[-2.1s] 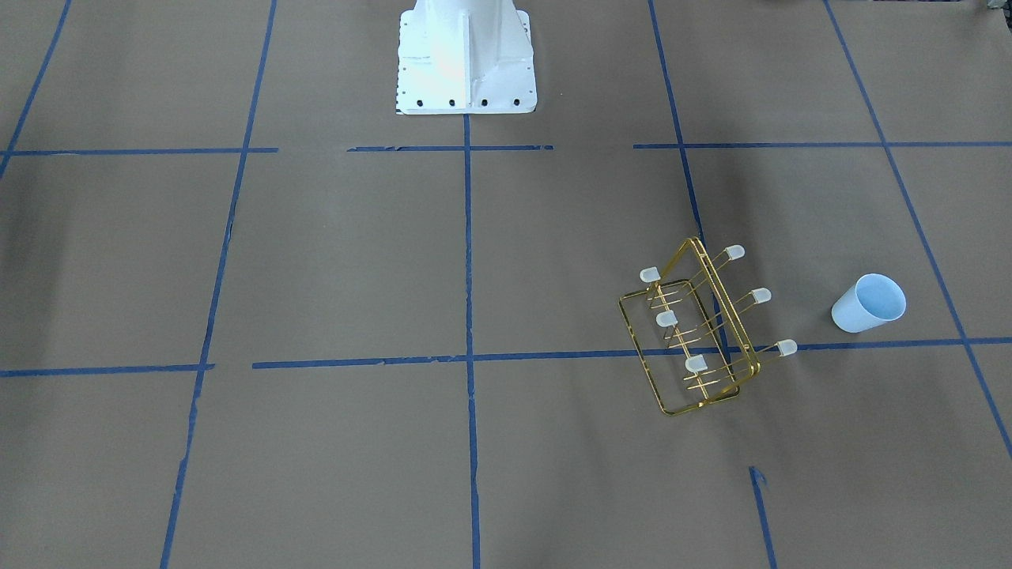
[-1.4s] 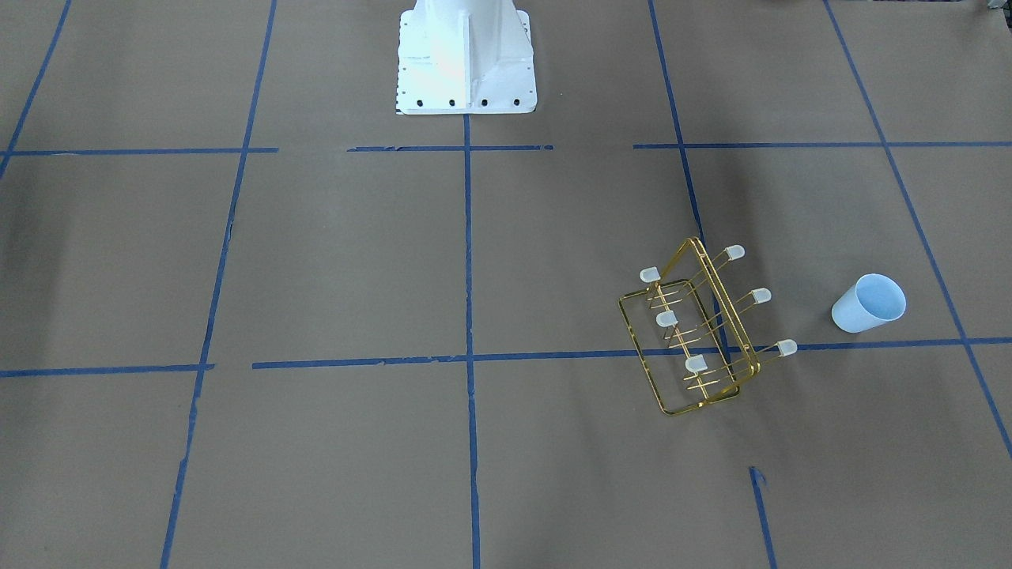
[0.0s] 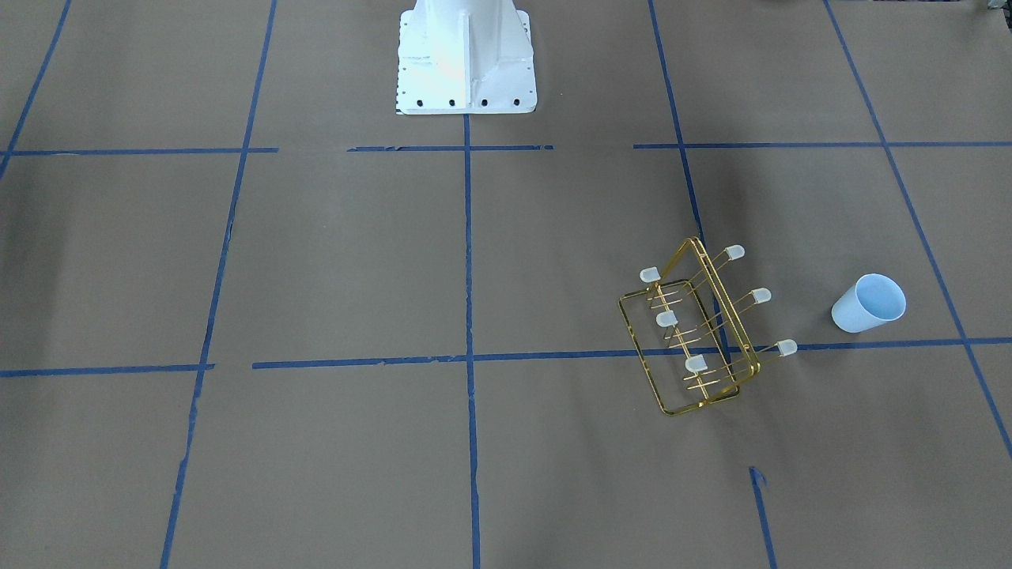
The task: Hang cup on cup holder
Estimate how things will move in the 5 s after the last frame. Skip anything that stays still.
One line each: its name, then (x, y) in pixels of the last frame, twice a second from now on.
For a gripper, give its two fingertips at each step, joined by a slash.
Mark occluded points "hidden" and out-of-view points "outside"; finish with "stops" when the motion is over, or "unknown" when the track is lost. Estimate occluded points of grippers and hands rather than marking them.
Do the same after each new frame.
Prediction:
robot's left gripper: outside outside outside outside/(995, 267) (1002, 289)/(932, 288) (961, 266)/(898, 266) (949, 247)/(894, 249) (953, 252)/(899, 258) (933, 268)/(879, 274) (924, 279)/(871, 287) (909, 283)/(856, 290)

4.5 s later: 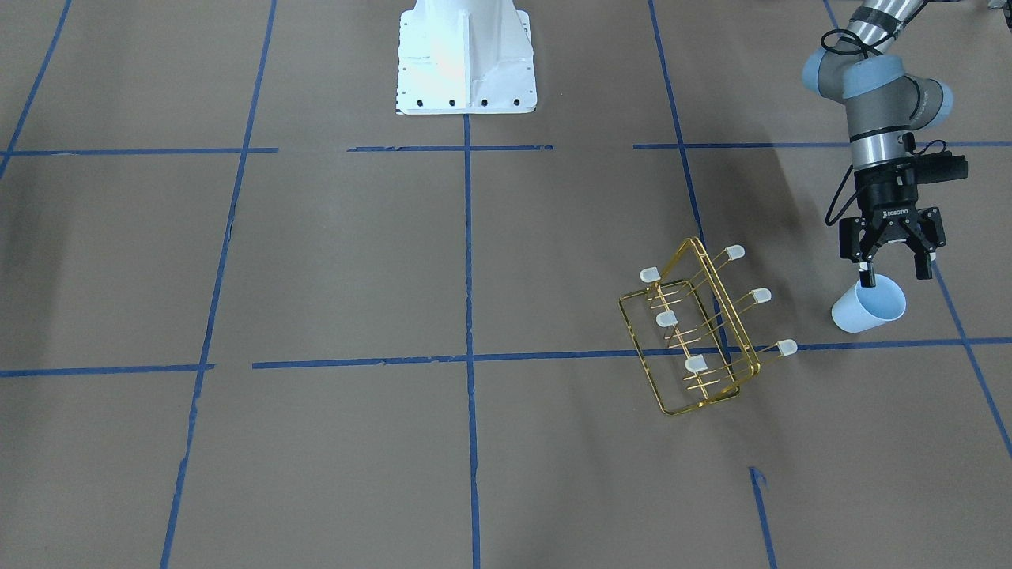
robot's left gripper: (924, 279)/(871, 287) (909, 283)/(856, 290) (902, 284)/(850, 291) (892, 291)/(841, 297) (887, 293)/(836, 299) (885, 296)/(834, 302) (892, 310)/(842, 317) (897, 320)/(847, 328) (889, 321)/(840, 328) (881, 325)/(842, 331) (876, 324)/(839, 328)

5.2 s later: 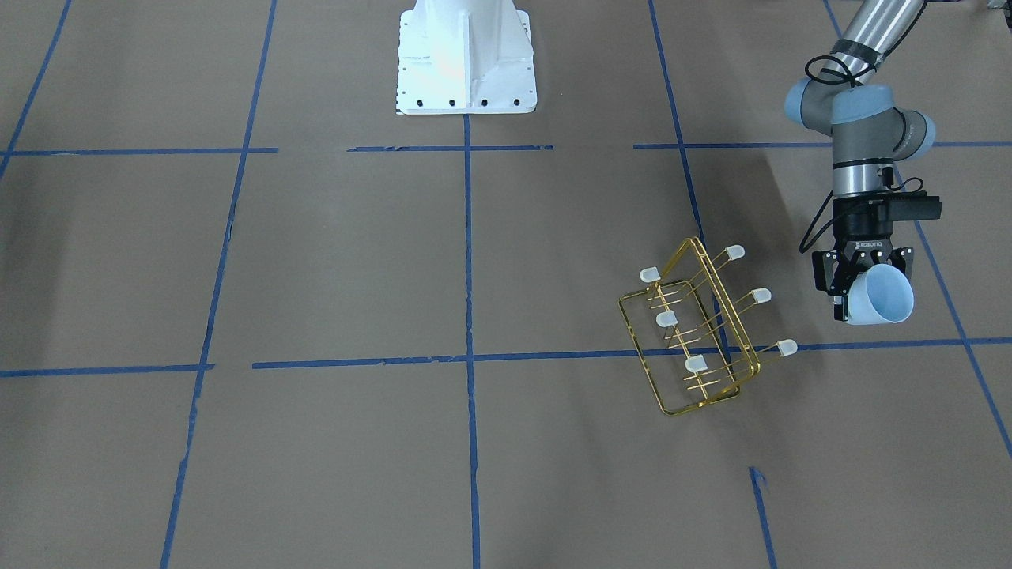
light blue cup: (878, 296) (881, 277) (884, 259) (887, 241) (897, 227) (888, 212) (871, 196) (848, 196) (817, 213) (794, 227) (778, 237)
robot's left gripper: (882, 319)/(843, 321) (901, 297)/(853, 298) (914, 282)/(857, 284) (926, 269)/(866, 274) (955, 248)/(903, 264) (949, 208)/(917, 231) (924, 191)/(913, 211) (869, 192)/(877, 206) (837, 212)/(850, 224) (814, 228)/(829, 238) (790, 245)/(807, 254)

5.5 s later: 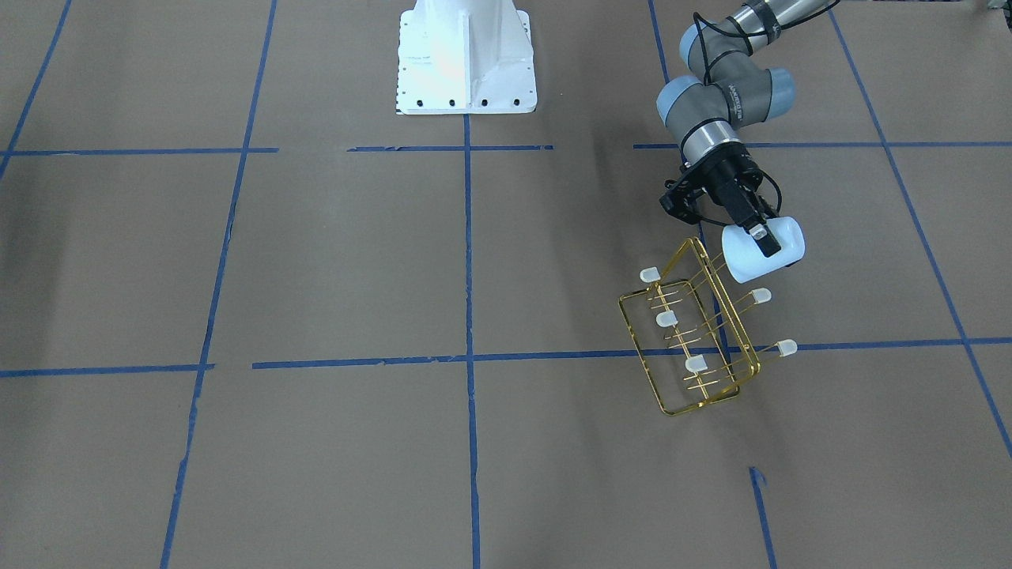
light blue cup: (762, 248) (754, 249) (745, 249) (737, 253) (727, 270) stops
robot's left gripper: (776, 253)/(794, 262) (761, 255)/(780, 264) (753, 256)/(772, 264) (747, 251)/(773, 262) (747, 247)/(774, 260) (775, 225)/(795, 244) (840, 188)/(841, 220) (897, 164)/(856, 212) (898, 180)/(827, 212) (879, 195)/(802, 204) (896, 223)/(819, 215)

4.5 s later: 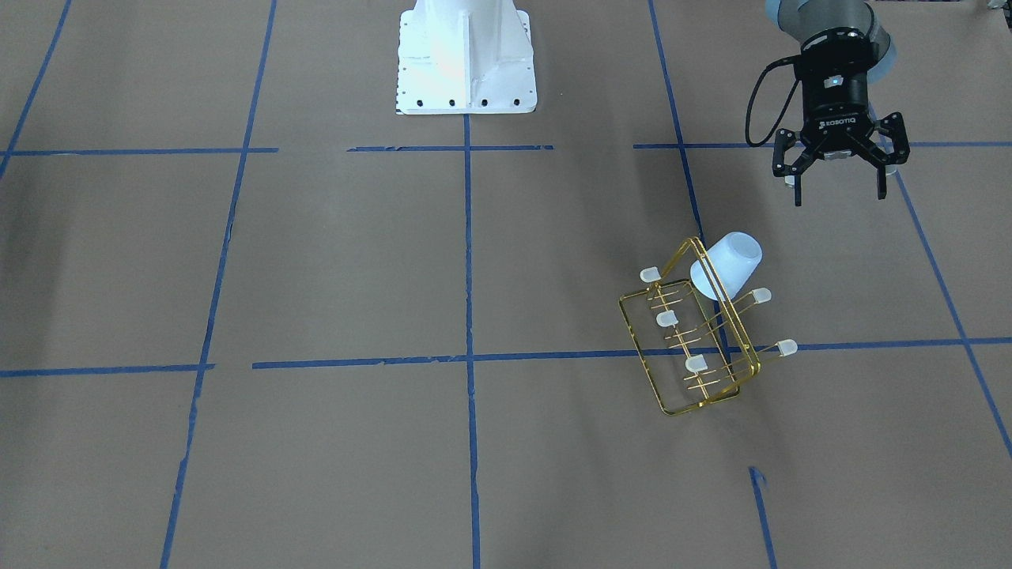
robot's left gripper: (879, 197)/(802, 204) (897, 224)/(820, 215) (933, 243)/(863, 224) (970, 234)/(910, 222) outside/(971, 210) outside outside outside outside outside outside

